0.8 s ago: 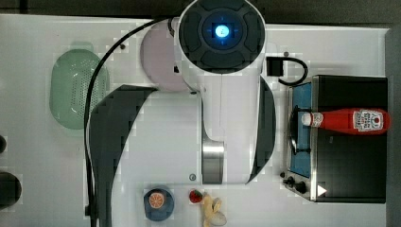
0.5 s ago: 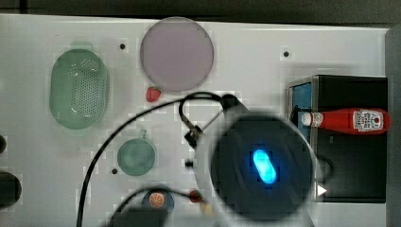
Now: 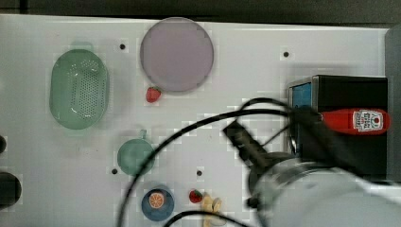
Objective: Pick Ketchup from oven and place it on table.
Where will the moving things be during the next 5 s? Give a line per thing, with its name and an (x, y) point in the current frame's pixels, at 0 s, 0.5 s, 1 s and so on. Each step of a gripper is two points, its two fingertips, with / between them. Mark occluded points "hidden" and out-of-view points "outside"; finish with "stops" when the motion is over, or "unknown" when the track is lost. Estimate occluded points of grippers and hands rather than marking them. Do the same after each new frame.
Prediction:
red ketchup bottle: (348, 121) (348, 121) (348, 121) (348, 122) (347, 122) (350, 121) (349, 118) (304, 100) (257, 82) hidden hidden
gripper: (272, 180)/(239, 136) (333, 157)/(320, 117) (371, 151)/(365, 114) (367, 137)/(368, 103) (362, 141)/(363, 110) (362, 135)/(363, 112) (360, 135)/(359, 112) (358, 96)/(353, 64) (252, 85)/(234, 58) (206, 115)/(188, 98) (212, 129)/(198, 115)

